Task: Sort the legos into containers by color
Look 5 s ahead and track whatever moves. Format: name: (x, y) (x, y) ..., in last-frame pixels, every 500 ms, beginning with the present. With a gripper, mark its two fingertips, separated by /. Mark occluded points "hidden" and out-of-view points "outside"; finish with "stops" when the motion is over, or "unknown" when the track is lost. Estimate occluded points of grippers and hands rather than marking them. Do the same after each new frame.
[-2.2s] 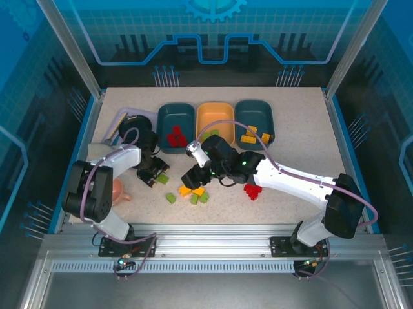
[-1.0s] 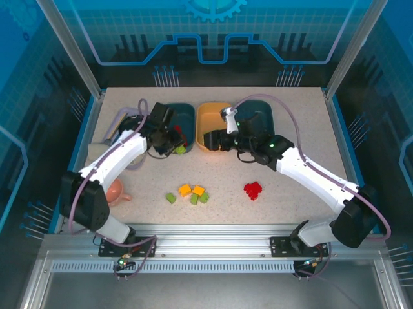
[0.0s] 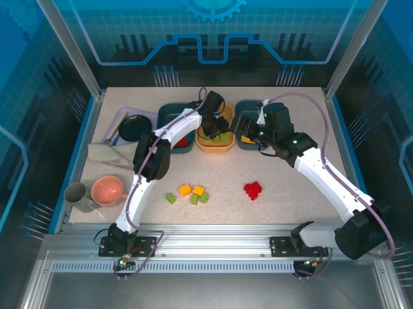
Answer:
red lego brick: (256, 187) (256, 187) (256, 187) (256, 187) (256, 187) hidden hidden hidden hidden (167, 129) (167, 129)
robot's left gripper: (220, 136)/(227, 133) (218, 132)/(231, 127) (199, 150)/(216, 144) (190, 161)/(206, 156) (186, 162)/(203, 156) (148, 148)/(165, 135) (145, 153)/(160, 139) (144, 159)/(159, 145) (142, 164)/(158, 150) (145, 173)/(160, 159) (153, 191)/(164, 182)
robot's right gripper: (233, 124)/(249, 130) (250, 155)/(267, 166) (254, 173)/(266, 188) (253, 181)/(262, 194) (255, 184)/(260, 192) (210, 142)/(219, 145) (172, 132)/(181, 131) (164, 129)/(171, 127) (158, 125)/(171, 120) (164, 114)/(178, 108) (192, 158)/(205, 150)

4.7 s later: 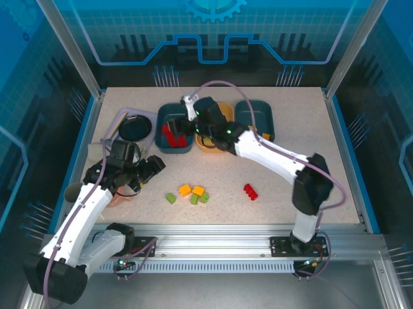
small green lego brick: (170, 198) (170, 198) (170, 198) (171, 199) (187, 147) (211, 122) (219, 120) (219, 125) stops
robot's left gripper: (147, 180)/(162, 167) (160, 199)/(171, 190) (163, 202)/(174, 193) (169, 200)/(173, 196) (185, 148)/(189, 145) (213, 118)/(217, 116) (215, 125)/(220, 122) (211, 116)/(221, 111) (169, 152)/(182, 145) (139, 188)/(152, 180) (134, 194)/(147, 186)
robot's right gripper: (172, 122)/(186, 116) (200, 172)/(214, 164) (212, 181)/(225, 173) (212, 184)/(226, 176) (222, 155)/(237, 152) (228, 137)/(242, 139) (231, 143)/(245, 145) (225, 153)/(240, 152) (199, 181)/(213, 171) (179, 194)/(192, 176) (179, 194)/(190, 185)

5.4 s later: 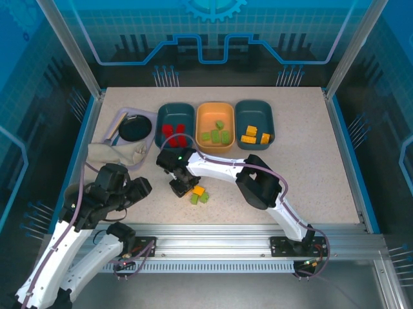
yellow lego brick: (187, 190) hidden (248, 121) stops
long red lego brick: hidden (250, 192) (250, 192) (250, 192) (250, 192) (250, 192) (250, 192) (250, 192) (231, 172) (207, 147) (183, 122)
robot's left gripper: (134, 194)/(147, 186) (151, 184)/(163, 176) (188, 148)/(199, 141) (215, 128)/(226, 122) (222, 131)/(234, 126) (231, 153)/(244, 146) (241, 194)/(255, 186) (245, 196)/(255, 191) (244, 191)/(249, 188) (204, 145)/(209, 142) (178, 122)/(182, 119)
robot's right gripper: (182, 193)/(189, 187) (187, 169)/(196, 164) (243, 119)/(252, 120) (245, 117)/(253, 118) (242, 119)/(255, 121) (254, 110)/(270, 113) (254, 167)/(270, 164) (254, 174)/(270, 171) (248, 172)/(263, 168) (218, 162)/(231, 155) (187, 148)/(201, 141)

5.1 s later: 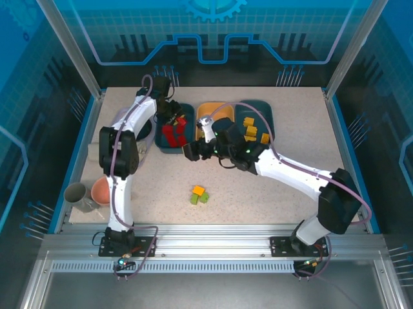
yellow lego brick: (198, 191) (198, 191) (198, 191) (198, 191) (199, 191) (203, 189) (209, 181) hidden (257, 121) (259, 122) hidden
robot's left gripper: (178, 121)/(181, 118) (179, 120)/(184, 115) (177, 115)/(184, 107) (156, 126)/(165, 113) (139, 186)/(149, 172) (142, 186)/(152, 172) (154, 181)/(163, 168) (188, 156)/(199, 146) (213, 130)/(224, 121) (213, 131)/(225, 122) (197, 153)/(210, 146)
robot's right gripper: (185, 147)/(200, 140) (189, 140)/(205, 135) (197, 148)/(213, 142) (189, 181)/(205, 170) (188, 194)/(203, 184) (198, 192)/(208, 186) (205, 183)/(211, 179) (243, 129)/(250, 128) (255, 116)/(261, 116) (255, 119)/(264, 119) (241, 108)/(254, 107)

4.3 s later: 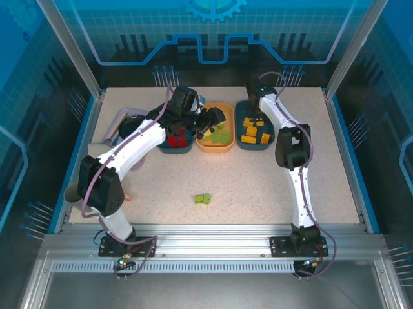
small green lego brick: (199, 199) (199, 199) (199, 199) (199, 199) (199, 199) (199, 199) (199, 199) (199, 198) (200, 183) (205, 131) (208, 120)
small green lego brick: (206, 199) (206, 199) (206, 199) (206, 199) (207, 199) (207, 201) (208, 203) (209, 205) stops
robot's left gripper: (214, 131)/(225, 121) (206, 138)/(218, 130) (186, 198)/(201, 194) (182, 208)/(197, 199) (191, 198)/(208, 192) (185, 201)/(201, 194) (190, 202)/(205, 196) (194, 203)/(203, 201) (197, 182)/(204, 180) (207, 130)/(213, 127) (207, 122)/(213, 119)
robot's right gripper: (256, 120)/(264, 120) (251, 112)/(262, 112) (223, 165)/(236, 161) (224, 193)/(237, 187) (229, 193)/(242, 188) (230, 192)/(243, 188) (231, 192)/(244, 188) (232, 191)/(245, 187) (221, 178)/(233, 174) (224, 134)/(237, 135) (229, 113)/(240, 118)

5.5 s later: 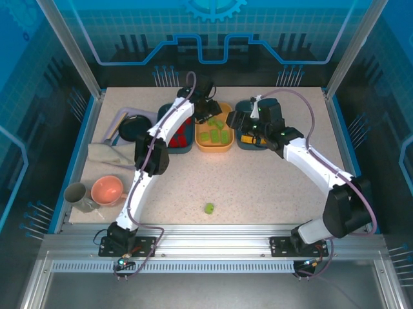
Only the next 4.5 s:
small green lego brick: (209, 209) (209, 209) hidden hidden hidden hidden hidden hidden hidden (205, 127)
robot's left gripper: (207, 119)/(217, 114) (183, 145)/(196, 139) (156, 199)/(170, 193) (152, 213)/(164, 208) (150, 217)/(162, 212) (160, 203)/(173, 195) (173, 153)/(184, 141) (174, 142)/(184, 130) (174, 143)/(184, 131) (166, 139)/(177, 127)
robot's right gripper: (229, 118)/(241, 122) (217, 159)/(230, 154) (208, 209)/(221, 203) (201, 210)/(215, 211) (207, 210)/(214, 211) (207, 180)/(212, 180) (207, 124)/(212, 124) (204, 129)/(209, 129) (201, 127)/(210, 127) (210, 114)/(220, 115)

